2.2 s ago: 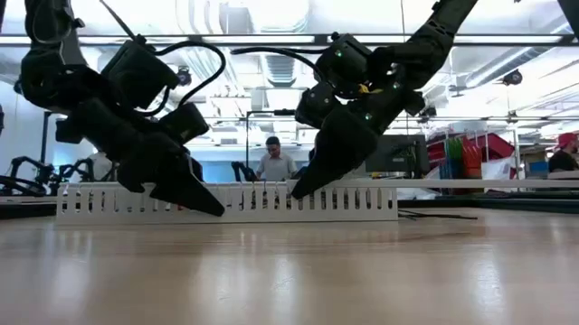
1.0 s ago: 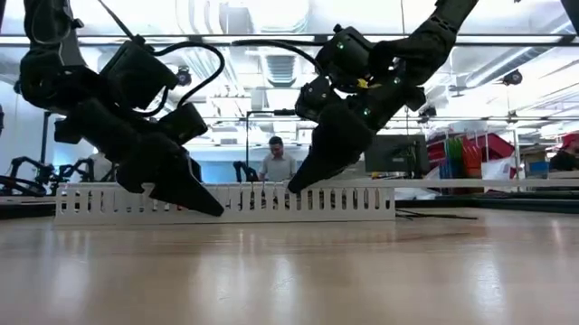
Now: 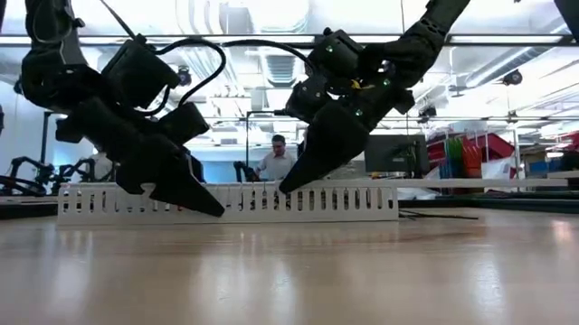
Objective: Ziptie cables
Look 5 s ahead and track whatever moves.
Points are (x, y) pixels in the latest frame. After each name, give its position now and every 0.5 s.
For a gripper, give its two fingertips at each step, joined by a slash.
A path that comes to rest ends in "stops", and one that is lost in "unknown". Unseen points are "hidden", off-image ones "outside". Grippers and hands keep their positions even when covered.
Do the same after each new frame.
right gripper: (282, 191)/(286, 186) (278, 191)/(282, 186) (273, 191)/(278, 186) (270, 192)/(275, 187) (272, 191)/(277, 186) (279, 187)/(283, 183) (281, 183)/(285, 181) (282, 185)/(286, 182) (285, 190)/(288, 185) stops

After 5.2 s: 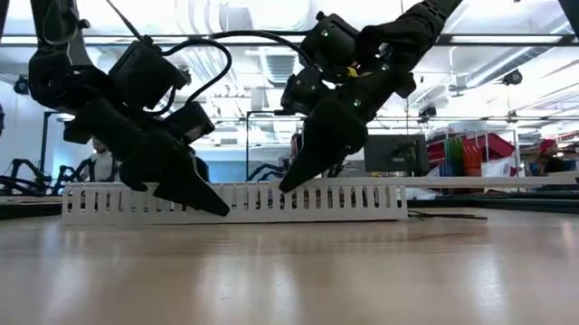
white slotted cable duct: (234, 201) (236, 201) (244, 201) (247, 202) (248, 202) (254, 202) (253, 202) (249, 202) stops
long white duct cover: (422, 181) (422, 181) (422, 181) (420, 181) (417, 182) (418, 182) (418, 183) (413, 183) (409, 182) (411, 182) (416, 181)
bundle of black and red cables: (280, 206) (281, 205) (287, 206) stops
left gripper: (226, 213)/(221, 203) (228, 213)/(222, 203) (237, 212)/(229, 203) (240, 212)/(231, 203) (241, 212)/(233, 203) (246, 212)/(237, 203) (245, 212)/(236, 203) (242, 212)/(233, 203) stops

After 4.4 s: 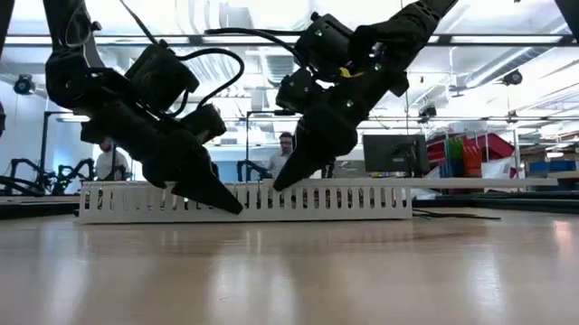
left gripper: (240, 211)/(231, 202) (240, 212)/(232, 203) (242, 212)/(233, 203) (245, 212)/(235, 203) (247, 212)/(235, 203) (248, 211)/(236, 202) (249, 211)/(237, 202) (250, 211)/(237, 202) (249, 211)/(238, 202) (252, 211)/(240, 202) (255, 211)/(242, 202)

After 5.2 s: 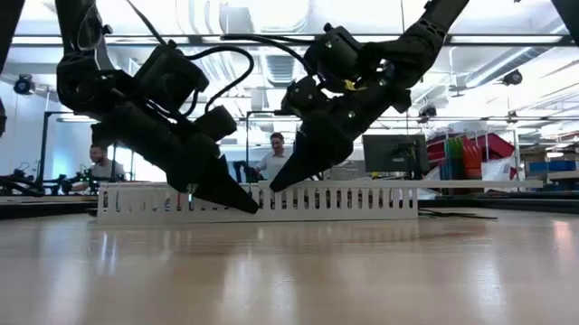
white slotted cable duct: (258, 202) (258, 202) (261, 201) (264, 200) (268, 199) (271, 202) (274, 202) stops
bundle of black and red cables: (292, 206) (293, 206) (295, 205) (299, 205) (303, 204) (305, 206) (306, 206) stops
left gripper: (256, 211)/(243, 202) (256, 211)/(243, 202) (257, 209)/(245, 200) (259, 205)/(248, 197) (261, 202)/(250, 193) (234, 197)/(229, 190) (194, 210)/(191, 199) (169, 216)/(166, 204) (199, 195)/(194, 189) (217, 196)/(209, 190) (231, 203)/(221, 196)
right gripper: (273, 190)/(276, 185) (274, 190)/(277, 185) (271, 190)/(274, 184) (267, 188)/(270, 183) (262, 187)/(266, 182) (266, 190)/(270, 185) (270, 190)/(273, 185) (272, 190)/(274, 185) (268, 190)/(271, 185) (269, 190)/(272, 185) (272, 191)/(273, 185)

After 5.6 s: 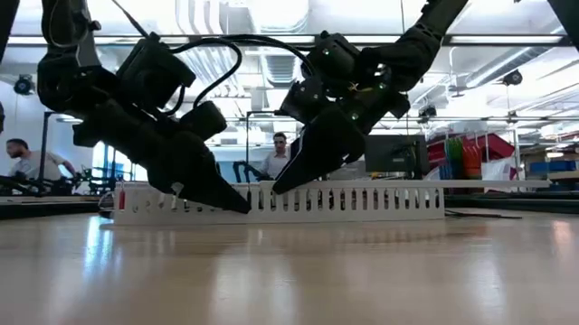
left gripper: (249, 211)/(235, 202) (252, 212)/(239, 203) (256, 212)/(243, 203) (256, 213)/(242, 203) (255, 213)/(242, 203) (254, 214)/(241, 204) (255, 213)/(242, 203) (262, 206)/(248, 198) (267, 202)/(252, 195) (266, 204)/(251, 196) (261, 206)/(251, 198)
right gripper: (276, 192)/(275, 185) (278, 192)/(277, 185) (280, 191)/(280, 185) (276, 192)/(278, 186) (275, 188)/(278, 183) (276, 187)/(277, 182) (276, 190)/(276, 184) (275, 192)/(276, 185) (274, 192)/(275, 185) (269, 192)/(272, 186) (263, 192)/(266, 186)

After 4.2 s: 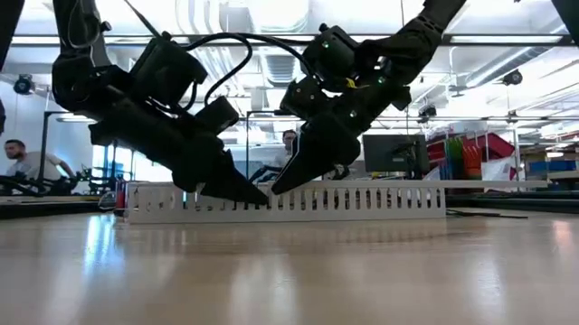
long white duct cover: (402, 184) (397, 183) (394, 183) (394, 183) (397, 183) (398, 183) (397, 183) (396, 183) (394, 183) (393, 183) (382, 184)
right gripper: (274, 192)/(275, 185) (267, 192)/(269, 186) (261, 192)/(265, 186) (257, 192)/(261, 186) (268, 180)/(270, 176) (283, 178)/(283, 173) (290, 188)/(290, 181) (292, 186)/(289, 180) (293, 182)/(286, 178) (302, 184)/(294, 177) (298, 190)/(294, 181)

